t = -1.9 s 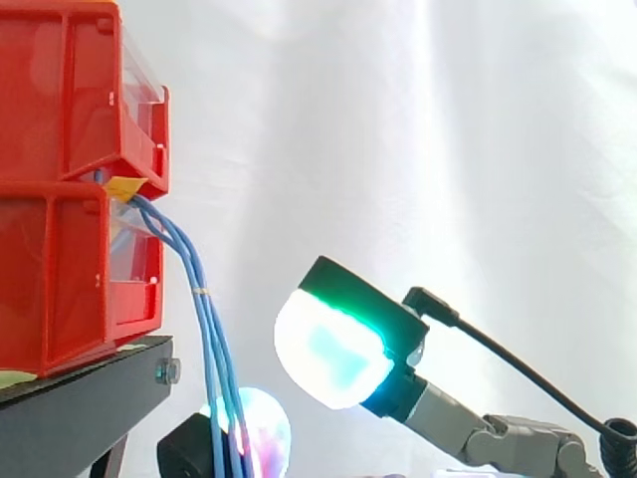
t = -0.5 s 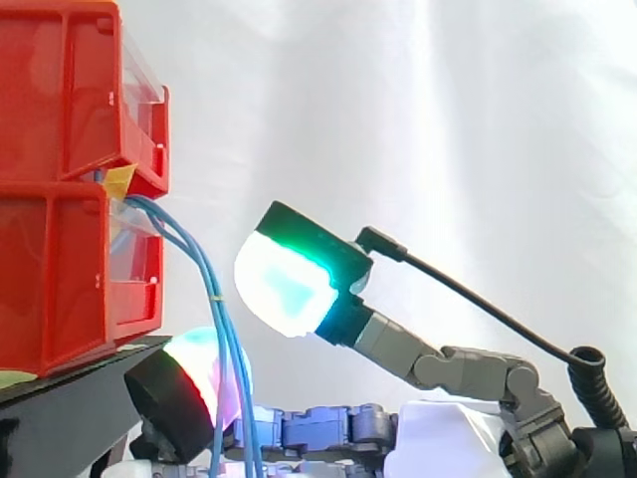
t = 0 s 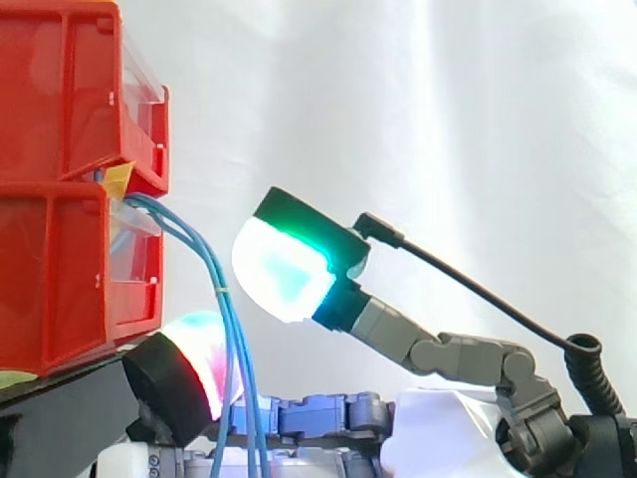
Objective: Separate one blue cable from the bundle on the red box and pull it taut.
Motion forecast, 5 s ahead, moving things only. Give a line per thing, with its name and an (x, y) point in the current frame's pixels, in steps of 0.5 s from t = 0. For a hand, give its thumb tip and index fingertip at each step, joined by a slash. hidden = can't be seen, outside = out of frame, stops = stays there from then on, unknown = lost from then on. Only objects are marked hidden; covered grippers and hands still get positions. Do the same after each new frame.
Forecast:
bundle of blue cables: (228, 320) (250, 308) (284, 288) (327, 259) (334, 254) (330, 256) (321, 259) (318, 260) (325, 271) (327, 272) (335, 268)
five-fingered robot hand: (245, 280)/(215, 325) (238, 270)/(226, 293) (254, 234)/(252, 253) (277, 188)/(282, 205) (281, 183)/(285, 198) (280, 189)/(282, 203) (280, 198)/(276, 206) (280, 201)/(274, 205) (287, 221)/(281, 230) (287, 221)/(282, 233) (289, 213)/(290, 231)

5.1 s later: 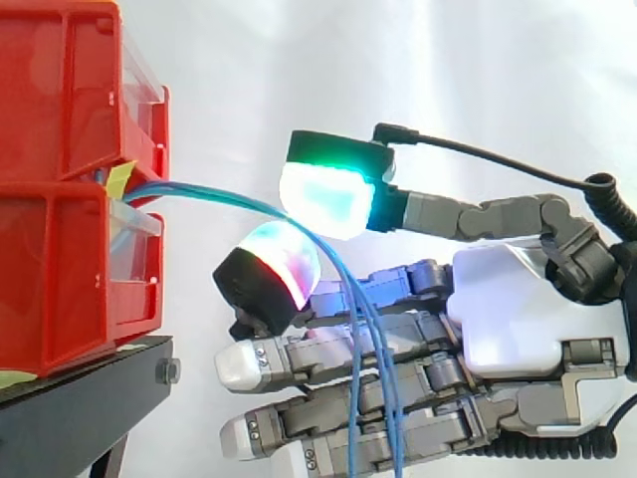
bundle of blue cables: (337, 267) (335, 267) (330, 266) (324, 266) (329, 265) (327, 264) (327, 264) (327, 264) (334, 257) (364, 229) (361, 233)
five-fingered robot hand: (290, 212)/(292, 231) (290, 212)/(294, 230) (295, 197)/(290, 231) (300, 181)/(286, 231) (289, 216)/(287, 229) (293, 200)/(285, 229) (290, 203)/(286, 229) (291, 200)/(285, 229) (298, 177)/(287, 214) (299, 136)/(296, 161) (295, 152)/(295, 157)

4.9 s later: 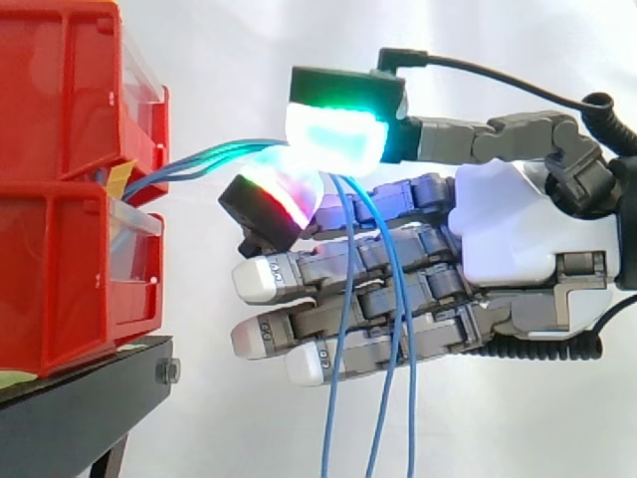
bundle of blue cables: (361, 233) (357, 233) (355, 233) (356, 233) (357, 233) (357, 233) (350, 232) (339, 233) (349, 233) (360, 233) (353, 233)
five-fingered robot hand: (296, 152)/(296, 156) (294, 153)/(293, 160) (293, 152)/(292, 162) (293, 147)/(292, 162) (297, 168)/(291, 162) (301, 170)/(288, 160) (297, 132)/(287, 160) (293, 150)/(285, 163) (295, 143)/(287, 162) (297, 136)/(289, 160) (299, 159)/(285, 160)

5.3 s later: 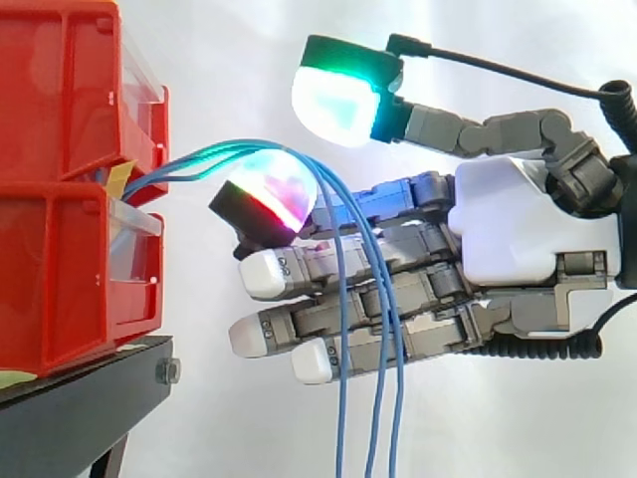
bundle of blue cables: (353, 232) (341, 233) (347, 233) (345, 233) (346, 233) (340, 234) (341, 233) (354, 231) (347, 232) stops
five-fingered robot hand: (302, 121)/(287, 159) (292, 149)/(284, 162) (294, 140)/(285, 161) (294, 138)/(283, 161) (300, 114)/(282, 160) (294, 149)/(279, 162) (296, 151)/(279, 159) (298, 118)/(284, 155) (294, 133)/(284, 156) (291, 147)/(284, 157) (298, 182)/(284, 160)

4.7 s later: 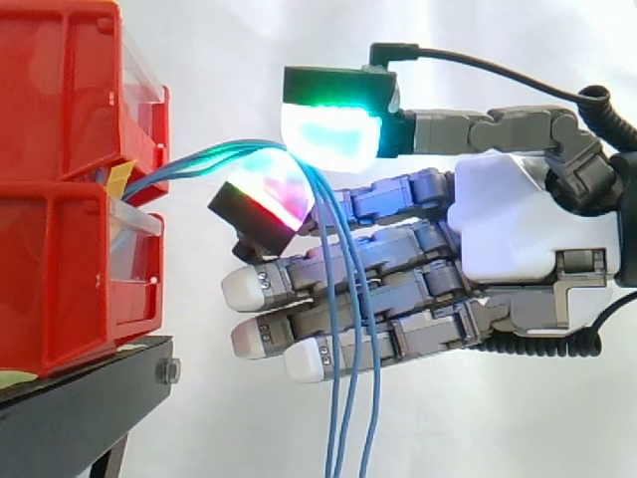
bundle of blue cables: (338, 232) (345, 234) (355, 232) (355, 231) (344, 232) (347, 232) (361, 229) (362, 228) (349, 229) (354, 230) (363, 228)
five-fingered robot hand: (291, 148)/(284, 158) (303, 204)/(284, 160) (298, 154)/(287, 157) (293, 133)/(288, 156) (290, 148)/(286, 158) (292, 146)/(285, 158) (294, 127)/(289, 152) (294, 122)/(291, 151) (292, 136)/(289, 153) (298, 142)/(289, 155) (296, 132)/(290, 152)

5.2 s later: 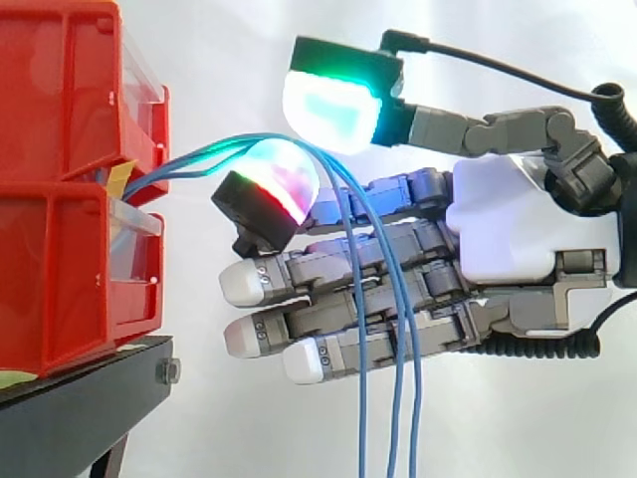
bundle of blue cables: (365, 227) (339, 232) (320, 237) (340, 233) (347, 232) (347, 232) (345, 231) (332, 233) (341, 233) (351, 233) (352, 233)
five-fingered robot hand: (293, 124)/(291, 149) (289, 145)/(284, 158) (301, 206)/(272, 163) (294, 166)/(277, 158) (294, 161)/(280, 157) (297, 166)/(280, 157) (295, 125)/(279, 155) (291, 147)/(276, 156) (293, 133)/(277, 156) (297, 135)/(280, 156) (300, 165)/(283, 156)

